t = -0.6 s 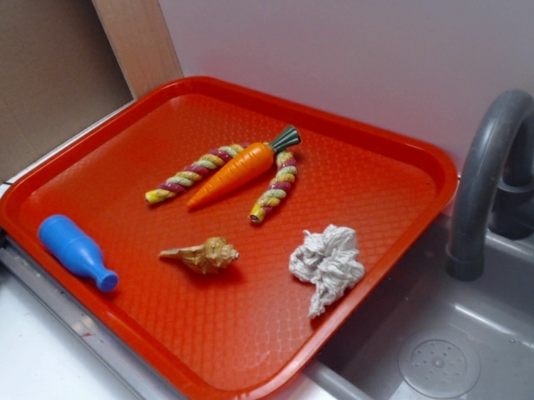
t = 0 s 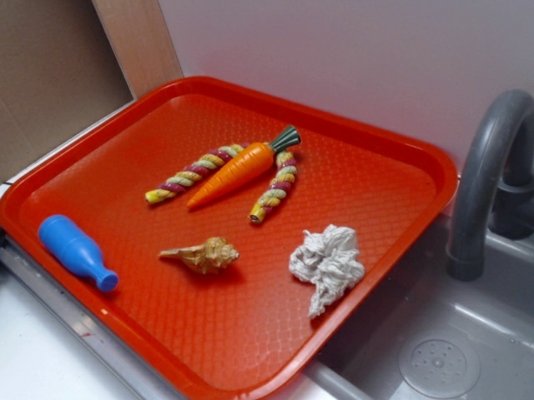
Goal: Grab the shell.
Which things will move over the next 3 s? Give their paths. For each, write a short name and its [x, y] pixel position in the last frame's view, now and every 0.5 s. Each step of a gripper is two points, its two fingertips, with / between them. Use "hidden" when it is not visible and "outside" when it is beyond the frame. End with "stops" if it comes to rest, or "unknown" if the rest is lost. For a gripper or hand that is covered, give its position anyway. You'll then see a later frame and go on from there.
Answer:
tan spiral seashell: [205, 255] [205, 255] [205, 255] [205, 255] [200, 253] [194, 251] [188, 248]
robot's right gripper: outside [21, 42]/[14, 77] [117, 124]/[94, 171] [175, 199]/[153, 252] [206, 227]/[190, 281] [222, 246]/[207, 300] [205, 232]/[201, 272]

